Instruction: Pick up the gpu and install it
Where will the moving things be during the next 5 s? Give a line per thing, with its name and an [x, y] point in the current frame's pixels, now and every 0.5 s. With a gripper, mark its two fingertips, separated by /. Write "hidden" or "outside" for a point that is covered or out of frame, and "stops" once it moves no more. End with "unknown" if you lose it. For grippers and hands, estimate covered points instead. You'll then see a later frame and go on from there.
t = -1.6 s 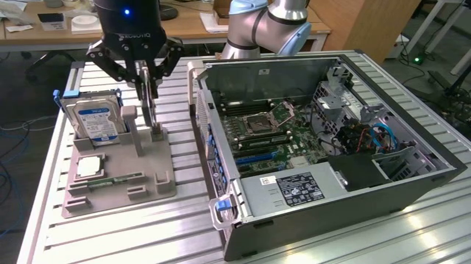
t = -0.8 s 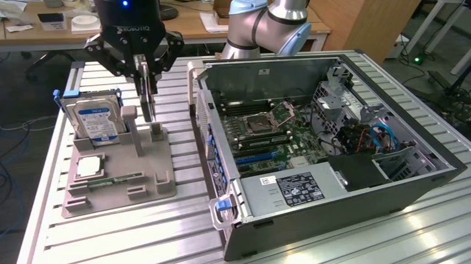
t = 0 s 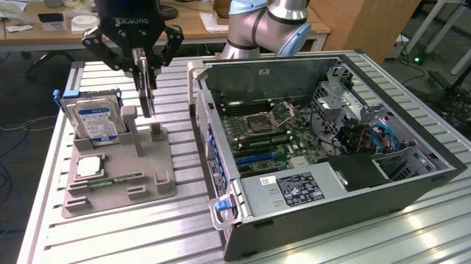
graphics card: [145, 84] [145, 83] [145, 83] [145, 82] [145, 81] [147, 81] [151, 80] [155, 80] [158, 79] [162, 79] [165, 78]
gripper: [152, 86]/[140, 88] [152, 84]/[140, 85] [152, 83]/[140, 84] [152, 83]/[140, 84] [152, 83]/[140, 84] [155, 83]/[143, 84] [159, 82]/[147, 83] [162, 82]/[150, 83] [165, 82]/[153, 83] [168, 81]/[157, 83] [171, 81]/[160, 82]

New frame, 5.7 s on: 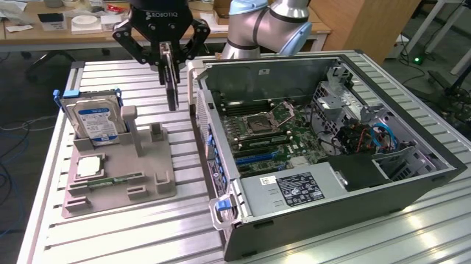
graphics card: [170, 78] [174, 78] [178, 78] [182, 77] [186, 77] [190, 77] [194, 76] [198, 76] [202, 76] [206, 76] [208, 76]
gripper: [176, 81]/[165, 82] [179, 81]/[168, 82] [182, 80]/[171, 81] [186, 80]/[175, 81] [190, 80]/[179, 81] [194, 79]/[183, 80] [198, 79]/[187, 80] [201, 79]/[191, 80] [205, 78]/[194, 79] [208, 78]/[197, 79] [209, 78]/[199, 79]

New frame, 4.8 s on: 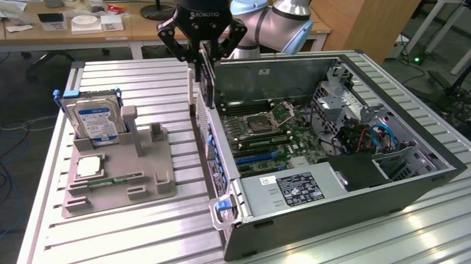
graphics card: [208, 76] [209, 76] [210, 76] [212, 76] [214, 76] [216, 76] [218, 76] [220, 76] [222, 76] [224, 76] [226, 76]
gripper: [209, 78]/[198, 79] [210, 78]/[199, 79] [211, 78]/[201, 79] [213, 78]/[203, 79] [215, 78]/[204, 79] [216, 77]/[206, 78] [219, 77]/[208, 78] [221, 77]/[210, 78] [222, 77]/[212, 78] stops

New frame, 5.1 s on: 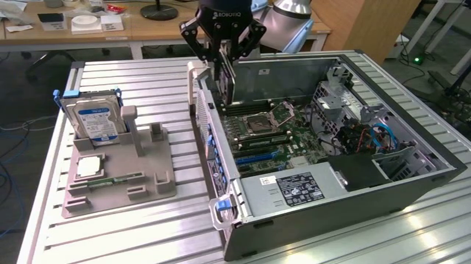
graphics card: [227, 76] [229, 76] [231, 76] [233, 76] [235, 76] [238, 76] [241, 76] [243, 76] [247, 76] [250, 76] [253, 76]
gripper: [226, 77]/[216, 78] [229, 77]/[219, 77] [231, 76]/[221, 77] [233, 76]/[223, 77] [235, 76]/[225, 77] [237, 76]/[227, 77] [239, 76]/[229, 77] [242, 75]/[232, 76] [245, 75]/[235, 76] [247, 75]/[238, 76] [251, 75]/[241, 76]

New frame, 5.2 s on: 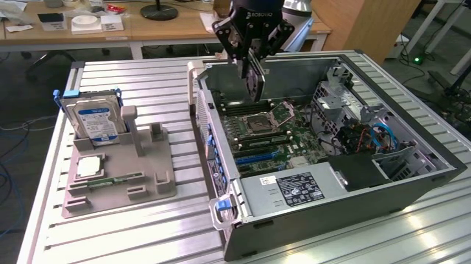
graphics card: [255, 76] [257, 76] [259, 76] [261, 76] [264, 76] [266, 75] [269, 75] [272, 75] [276, 75] [279, 75] [281, 74]
gripper: [252, 75]/[242, 76] [254, 74]/[245, 75] [256, 74]/[247, 75] [258, 74]/[248, 75] [260, 74]/[251, 75] [262, 74]/[253, 75] [265, 74]/[256, 74] [268, 73]/[259, 74] [271, 73]/[262, 74] [274, 73]/[265, 74] [277, 73]/[268, 73]

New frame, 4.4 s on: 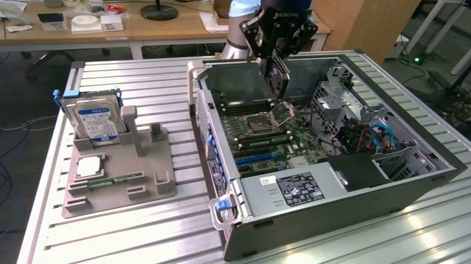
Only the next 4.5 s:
graphics card: [278, 75] [280, 74] [284, 74] [286, 74] [289, 74] [291, 74] [294, 74] stops
gripper: [274, 73]/[265, 74] [276, 73]/[267, 74] [279, 72]/[270, 73] [282, 72]/[273, 73] [284, 72]/[275, 73] [286, 72]/[277, 73] [288, 72]/[280, 73] stops

